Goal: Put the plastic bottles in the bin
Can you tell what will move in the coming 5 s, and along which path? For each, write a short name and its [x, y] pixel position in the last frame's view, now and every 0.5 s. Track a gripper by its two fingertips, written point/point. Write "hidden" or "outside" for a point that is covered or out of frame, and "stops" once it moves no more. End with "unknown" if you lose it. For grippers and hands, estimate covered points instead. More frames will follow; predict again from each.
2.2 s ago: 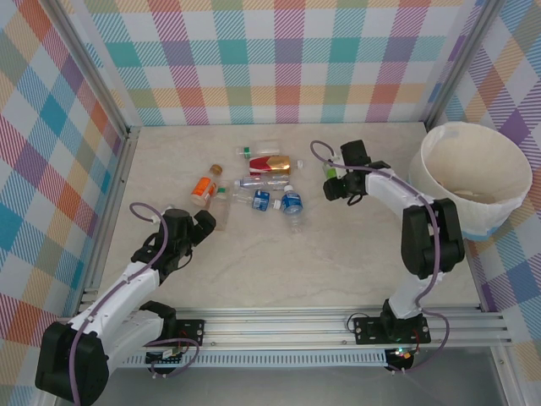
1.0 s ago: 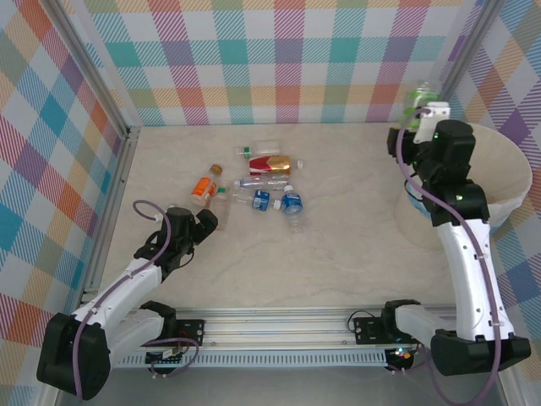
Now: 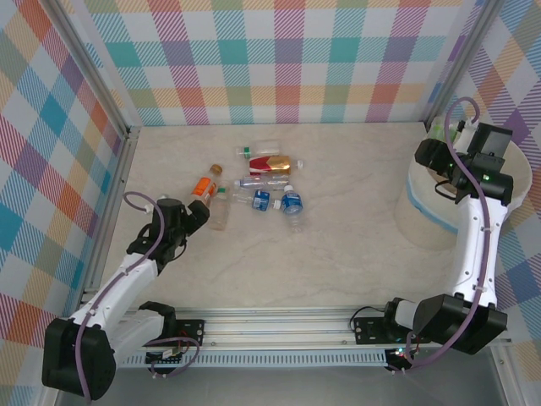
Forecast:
green-label bottle: [440, 142] hidden hidden [449, 187] [449, 187] [449, 187] [449, 187] [449, 187] [449, 187] [449, 187] hidden
orange-label bottle: [205, 186] [205, 186] [205, 186] [205, 186] [204, 185] [223, 186] [246, 188] [270, 190] [275, 192] [306, 180] [383, 150]
robot's left gripper: [178, 227]/[200, 209] [176, 223]/[198, 204] [178, 200]/[205, 192] [189, 189]/[210, 190] [193, 191]/[206, 194] [189, 184]/[202, 185] [239, 184]/[247, 183] [264, 201]/[269, 204] [267, 204]/[272, 208] [254, 198]/[270, 205] [221, 204]/[247, 203]
robot's right gripper: [424, 149]/[449, 159] [399, 139]/[423, 147] [340, 158]/[360, 158] [342, 165]/[362, 166] [337, 171]/[358, 174] [321, 170]/[342, 174] [291, 164]/[311, 168] [274, 163]/[288, 161] [268, 171]/[275, 168] [292, 161]/[301, 159] [391, 120]/[405, 121]

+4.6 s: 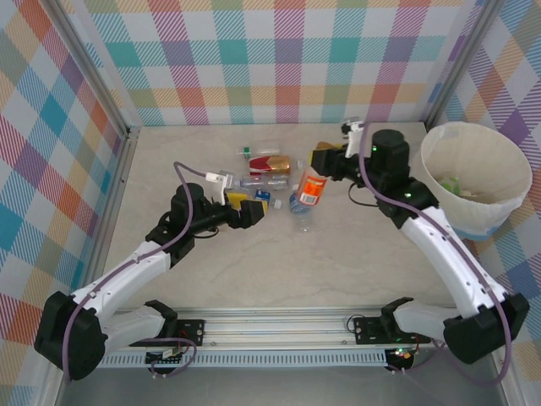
orange-label bottle: [314, 178] [400, 143] hidden hidden hidden hidden [459, 189] stops
light-blue-label water bottle: [301, 208] [302, 208] [301, 208] [300, 208] [300, 208] [300, 208] [300, 208] [300, 208] [304, 200] [320, 176] [367, 140]
robot's left gripper: [248, 197]/[266, 204] [217, 204]/[245, 202] [210, 209]/[237, 207] [210, 206]/[237, 205] [209, 207]/[235, 205] [203, 211]/[229, 205] [196, 215]/[222, 206] [196, 217]/[222, 206] [198, 215]/[222, 203] [203, 215]/[227, 204] [204, 212]/[228, 202]
robot's right gripper: [310, 153]/[320, 150] [406, 116]/[421, 118] [471, 113]/[489, 119] [477, 139]/[500, 145] [456, 135]/[490, 142] [342, 130]/[374, 126] [291, 196]/[319, 198] [289, 203]/[315, 203] [294, 207]/[311, 206] [307, 180]/[325, 177] [347, 140]/[369, 138]

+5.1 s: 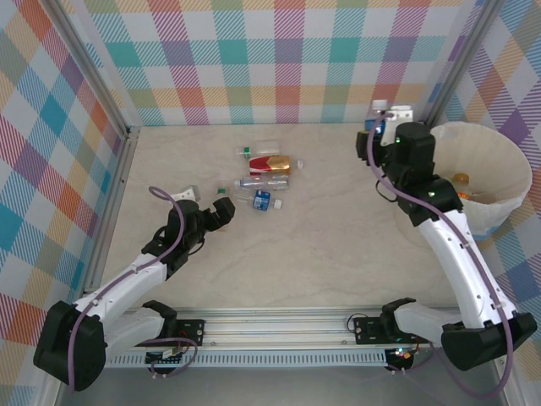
light-blue-label water bottle: [376, 133] hidden hidden hidden [485, 180] stops
square clear bottle with green neck band: [220, 209] [220, 209] [220, 209] [220, 209] [220, 209] [220, 209] [212, 203] [254, 194] [277, 190] [281, 190] [291, 185]
robot's left gripper: [204, 212]/[227, 202] [203, 212]/[227, 202] [202, 212]/[225, 201] [198, 214]/[224, 203] [204, 223]/[232, 216] [209, 220]/[228, 218] [205, 217]/[221, 215] [246, 207]/[257, 209] [273, 202]/[285, 210] [277, 203]/[288, 211] [259, 197]/[283, 207]
robot's right gripper: [365, 133]/[387, 132] [442, 126]/[467, 133] [465, 149]/[502, 165] [392, 129]/[424, 139] [355, 157]/[381, 166] [355, 155]/[380, 164] [352, 157]/[375, 167] [332, 164]/[353, 172] [292, 166]/[307, 170] [287, 170]/[294, 172] [296, 164]/[303, 165]

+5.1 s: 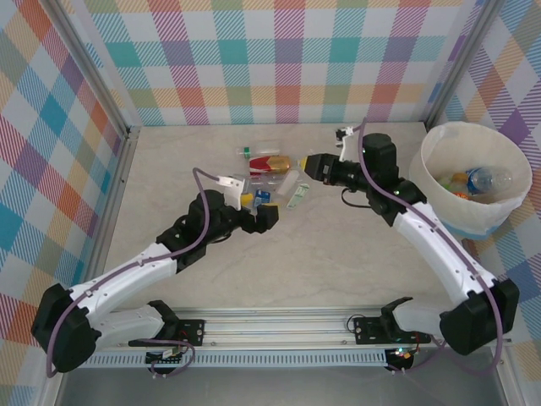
square clear bottle with green neck band: [294, 184] [374, 164] [470, 150] [497, 173] [504, 186] stops
small dark-blue-label bottle: [256, 200] [256, 200] [256, 200] [256, 200] [256, 200] [256, 200] [256, 200] [256, 200] hidden hidden [372, 137]
robot's left gripper: [253, 196]/[277, 206] [209, 207]/[237, 204] [199, 210]/[225, 202] [196, 211]/[222, 203] [196, 217]/[221, 205] [200, 219]/[223, 205] [201, 222]/[222, 205] [196, 223]/[216, 205] [196, 224]/[215, 206] [197, 226]/[217, 208] [205, 226]/[223, 208]
robot's right gripper: [303, 162]/[310, 163] [380, 149]/[392, 152] [470, 126]/[485, 133] [505, 140]/[530, 170] [486, 133]/[513, 163] [378, 134]/[409, 140] [279, 198]/[295, 177] [250, 211]/[255, 185] [246, 208]/[247, 193] [256, 197]/[259, 181] [328, 151]/[344, 138]

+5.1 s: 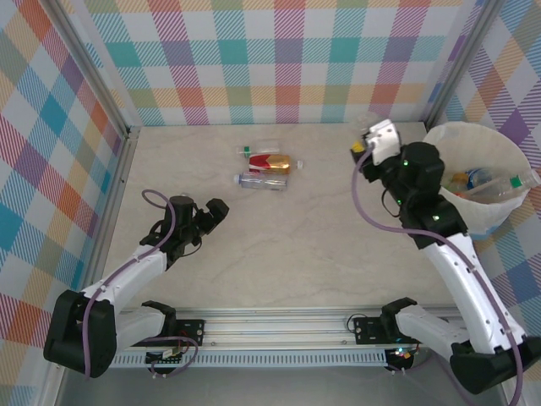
small dark-blue-label bottle: [372, 137] hidden hidden hidden [440, 166] [440, 165] [440, 165] hidden [440, 165] stops
robot's left gripper: [205, 226]/[223, 208] [207, 227]/[225, 209] [208, 226]/[226, 208] [211, 224]/[229, 205] [212, 223]/[230, 204] [213, 223]/[231, 205] [215, 223]/[233, 205] [219, 203]/[236, 185] [230, 188]/[236, 173] [236, 183]/[238, 172] [232, 184]/[234, 180]
robot's right gripper: [355, 143]/[374, 133] [457, 136]/[480, 137] [484, 146]/[514, 155] [492, 161]/[530, 184] [487, 164]/[521, 188] [484, 151]/[520, 171] [428, 141]/[462, 152] [363, 150]/[386, 153] [342, 165]/[364, 167] [344, 169]/[367, 171] [340, 172]/[362, 173]

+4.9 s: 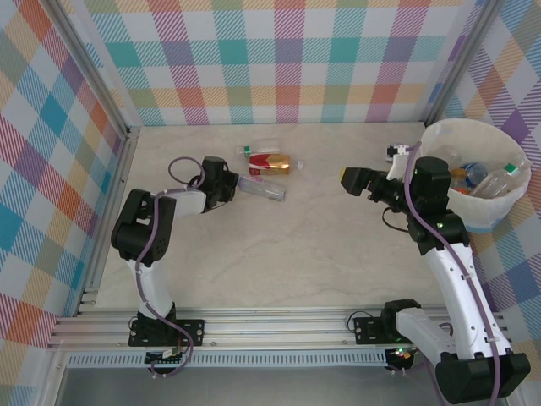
slim clear bottle with pale cap: [260, 187] [269, 192] [348, 167] [400, 144] [419, 131] [427, 123] stops
red and gold bottle: [274, 165] [274, 165] [274, 165] [274, 165] [274, 165] [274, 165] [269, 172] [263, 180] hidden hidden hidden
small clear bottle with green collar: [260, 150] [260, 150] [260, 150] [260, 150] [260, 150] [260, 150] [260, 150] [260, 150] [265, 153] [269, 156] [272, 159]
robot's left gripper: [234, 183]/[235, 178] [245, 176]/[248, 173] [267, 178]/[270, 177] [236, 201]/[256, 191] [225, 203]/[246, 191] [223, 193]/[242, 178] [215, 201]/[232, 184] [218, 168]/[239, 158] [228, 130]/[248, 128] [250, 144]/[268, 144] [265, 167]/[281, 167]
robot's right gripper: [342, 171]/[364, 173] [301, 199]/[321, 193] [285, 197]/[309, 190] [321, 172]/[349, 179] [303, 160]/[330, 161] [279, 153]/[300, 142] [268, 164]/[281, 145] [267, 190]/[271, 177] [295, 170]/[304, 156] [422, 133]/[444, 134] [416, 143]/[455, 152]

